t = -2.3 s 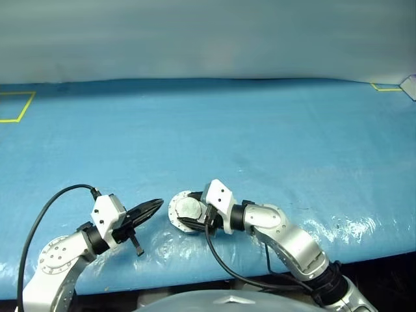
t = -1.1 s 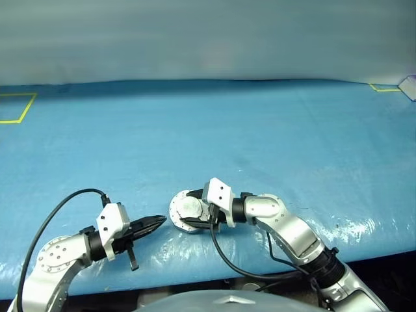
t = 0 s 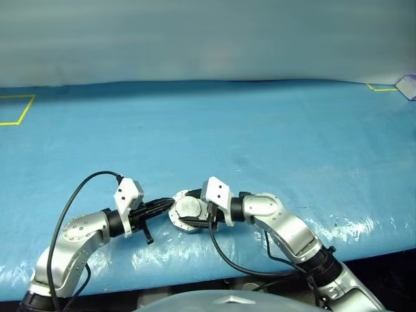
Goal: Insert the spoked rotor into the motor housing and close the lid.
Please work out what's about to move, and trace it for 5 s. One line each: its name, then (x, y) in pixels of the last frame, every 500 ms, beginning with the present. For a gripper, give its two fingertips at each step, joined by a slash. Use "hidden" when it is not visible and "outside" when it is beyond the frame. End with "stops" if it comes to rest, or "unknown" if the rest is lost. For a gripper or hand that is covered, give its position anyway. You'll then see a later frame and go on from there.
round silver lid: (188, 209) (189, 209) (191, 209) (191, 209) (190, 210) (190, 210) (189, 210) (190, 206) (193, 193) (195, 157) (178, 158)
round metal motor housing: (188, 213) (189, 213) (191, 213) (191, 213) (190, 214) (190, 214) (190, 213) (190, 210) (193, 197) (195, 161) (179, 162)
left gripper: (174, 199)/(175, 201) (176, 201)/(177, 203) (177, 201)/(178, 203) (177, 201)/(178, 203) (176, 202)/(177, 204) (176, 202)/(177, 204) (176, 201)/(177, 203) (170, 188)/(171, 190) (163, 170)/(164, 172) (161, 165)/(163, 171) (157, 164)/(162, 182)
right gripper: (178, 218)/(185, 194) (183, 219)/(191, 195) (205, 225)/(217, 200) (214, 209)/(210, 203) (209, 203)/(203, 191) (213, 206)/(206, 195) (207, 216)/(201, 206) (207, 215)/(203, 207) (210, 202)/(206, 195) (209, 169)/(208, 162) (196, 170)/(193, 163)

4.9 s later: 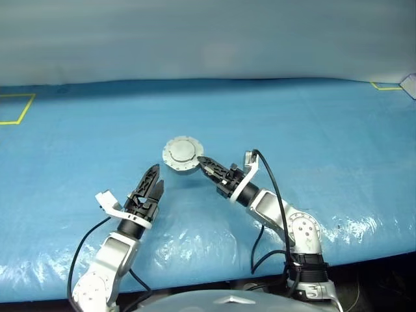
round silver lid: (183, 153) (168, 173) (167, 177) (164, 165) (156, 139) (158, 131) (153, 141) stops
round metal motor housing: (183, 157) (169, 176) (168, 180) (165, 168) (157, 143) (159, 135) (153, 146) stops
left gripper: (159, 164)/(163, 180) (157, 166)/(162, 188) (164, 167)/(165, 187) (164, 155)/(164, 171) (157, 130)/(157, 144) (159, 122)/(160, 136) (148, 149)/(144, 164) (135, 183)/(161, 189) (129, 179)/(158, 186) stops
right gripper: (200, 165)/(197, 157) (187, 184)/(184, 177) (187, 186)/(183, 179) (194, 185)/(197, 175) (206, 190)/(227, 177) (202, 198)/(222, 184) (202, 198)/(222, 185) (209, 189)/(233, 176) (231, 183)/(257, 176) (228, 182)/(254, 174) (226, 184)/(252, 176)

